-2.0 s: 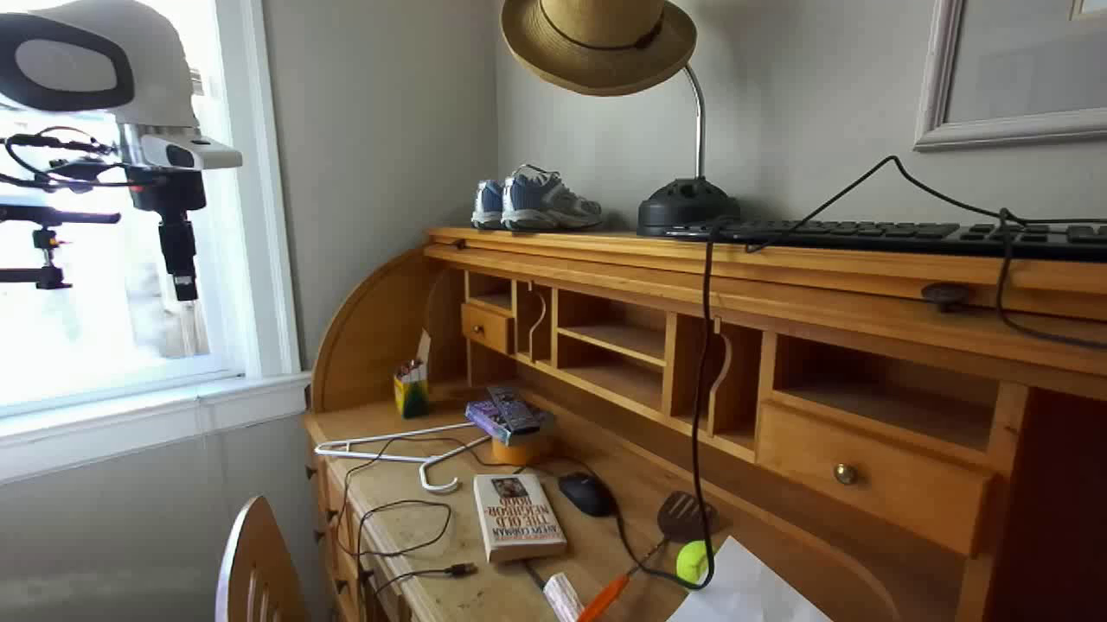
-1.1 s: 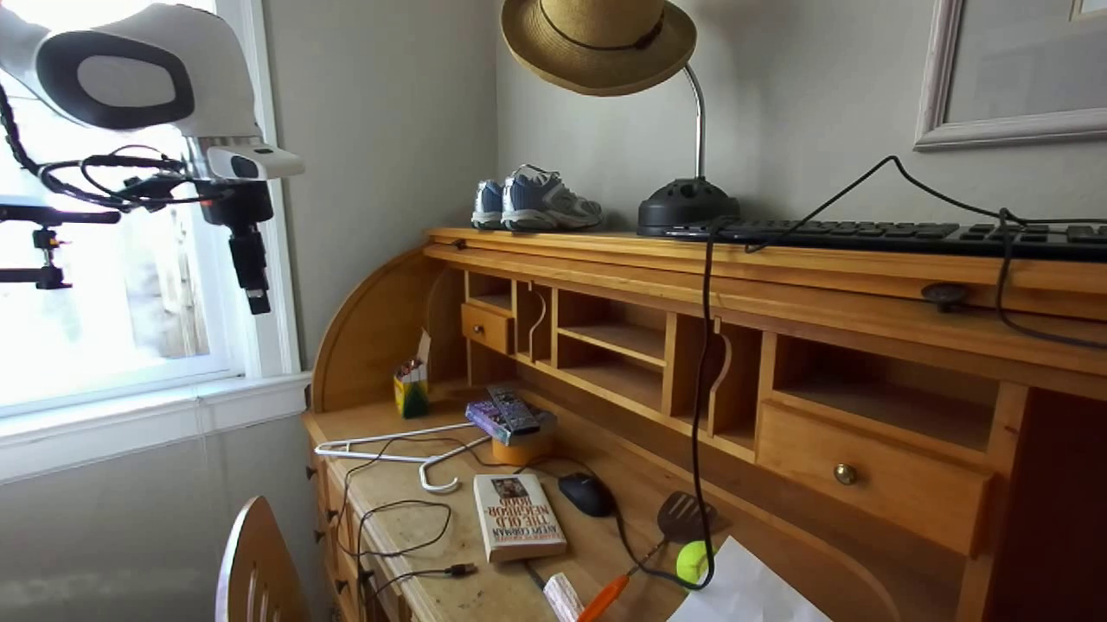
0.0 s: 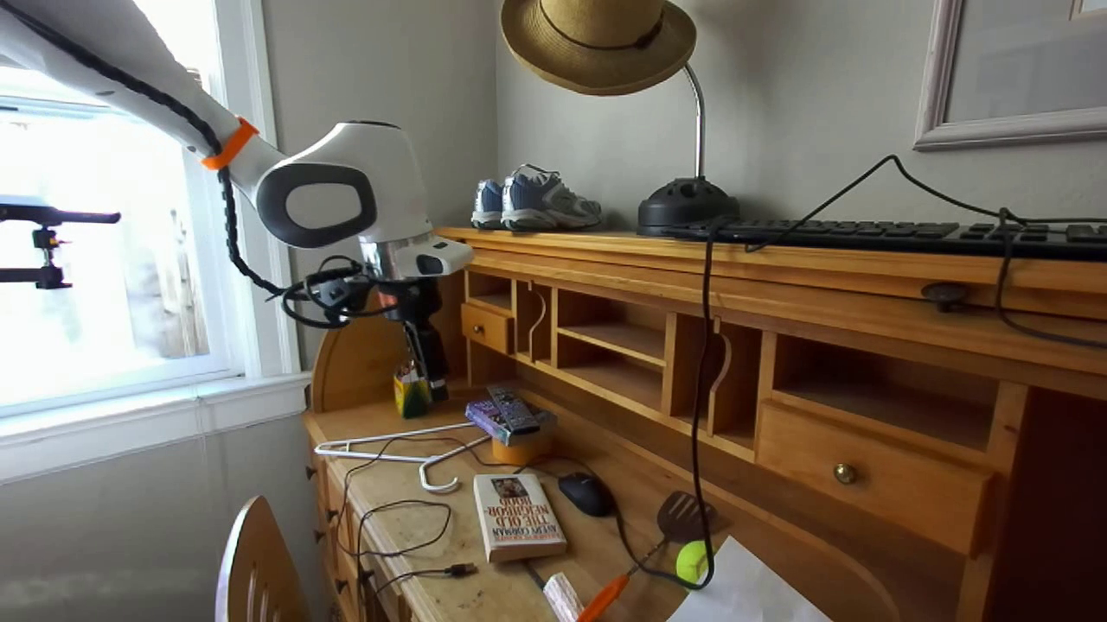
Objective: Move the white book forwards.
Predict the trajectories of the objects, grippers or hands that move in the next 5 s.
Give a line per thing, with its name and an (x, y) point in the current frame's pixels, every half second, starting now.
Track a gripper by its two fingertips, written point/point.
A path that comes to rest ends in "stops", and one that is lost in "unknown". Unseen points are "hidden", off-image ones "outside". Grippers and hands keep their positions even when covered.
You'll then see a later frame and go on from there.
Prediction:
white paperback book: (517, 517) (517, 517) (517, 517) (517, 517) (517, 517) (517, 517) (517, 517) (500, 514) (482, 512) (475, 507) (474, 506)
gripper: (441, 400)/(426, 377) (479, 430)/(465, 400) (491, 425)/(476, 396) (552, 463)/(543, 445) (581, 493)/(581, 493) (598, 521)/(598, 521) (579, 540)/(579, 539) (551, 547)/(551, 547) (525, 544)/(525, 544) (510, 537)/(509, 537) (520, 513)/(520, 513)

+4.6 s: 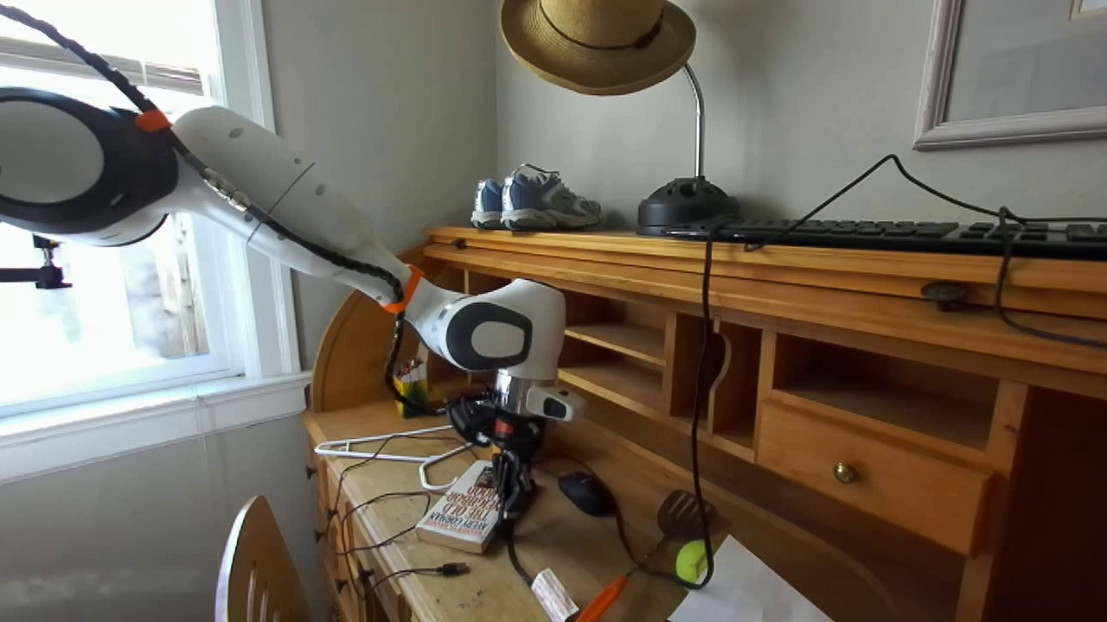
white paperback book: (474, 506) (474, 506) (474, 506) (474, 506) (474, 506) (474, 506) (474, 506) (478, 508) (484, 512) (486, 519) (486, 528)
gripper: (508, 535)/(508, 534) (527, 500)/(527, 500) (506, 460)/(506, 460) (471, 447)/(471, 446) (444, 441)/(444, 441) (450, 449)/(450, 449) (454, 462)/(454, 462) (467, 469)/(466, 469) (486, 475)/(485, 475) (506, 480)/(506, 480) (512, 491)/(512, 491)

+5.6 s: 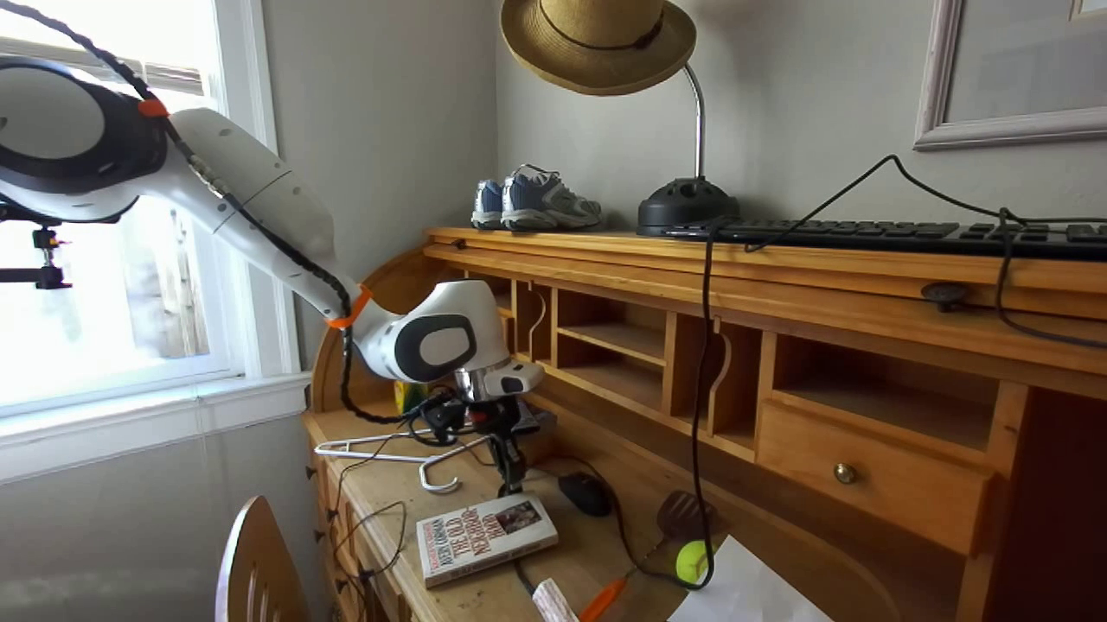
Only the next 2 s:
gripper: (520, 500)/(519, 500) (526, 512)/(526, 512) (528, 485)/(527, 485) (529, 467)/(525, 461) (488, 426)/(462, 408)

